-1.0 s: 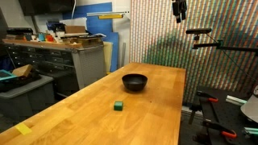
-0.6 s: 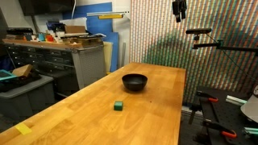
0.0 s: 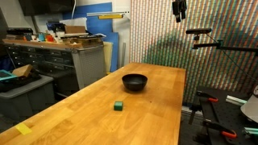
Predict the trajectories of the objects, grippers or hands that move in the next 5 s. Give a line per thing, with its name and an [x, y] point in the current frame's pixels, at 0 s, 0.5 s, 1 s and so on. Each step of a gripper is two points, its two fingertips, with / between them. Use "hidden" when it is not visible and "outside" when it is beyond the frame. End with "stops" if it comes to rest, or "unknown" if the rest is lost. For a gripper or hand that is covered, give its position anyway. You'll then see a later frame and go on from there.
green block: [118, 106] [118, 106] [118, 106] [118, 106] [118, 106] [118, 106] [118, 106] [118, 106] [118, 106] [118, 104] [117, 100]
gripper: [184, 19]/[179, 22] [179, 21]/[175, 25] [161, 33]/[158, 38] [144, 46]/[142, 52] [132, 57]/[129, 64] [123, 69]/[118, 76] [118, 82]/[112, 91] [119, 90]/[112, 100] [122, 95]/[115, 105] [124, 99]/[118, 109] [122, 102]/[120, 107]

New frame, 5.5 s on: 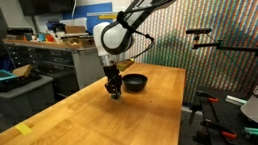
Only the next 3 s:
green block: [116, 95] [117, 77] [127, 71] [133, 75] [134, 79] [133, 83] [133, 83]
gripper: [120, 95]/[117, 98] [120, 76]/[117, 79] [130, 72]/[126, 73] [137, 75]/[132, 77] [137, 80]/[133, 81] [139, 76]/[130, 78] [140, 66]/[130, 67]

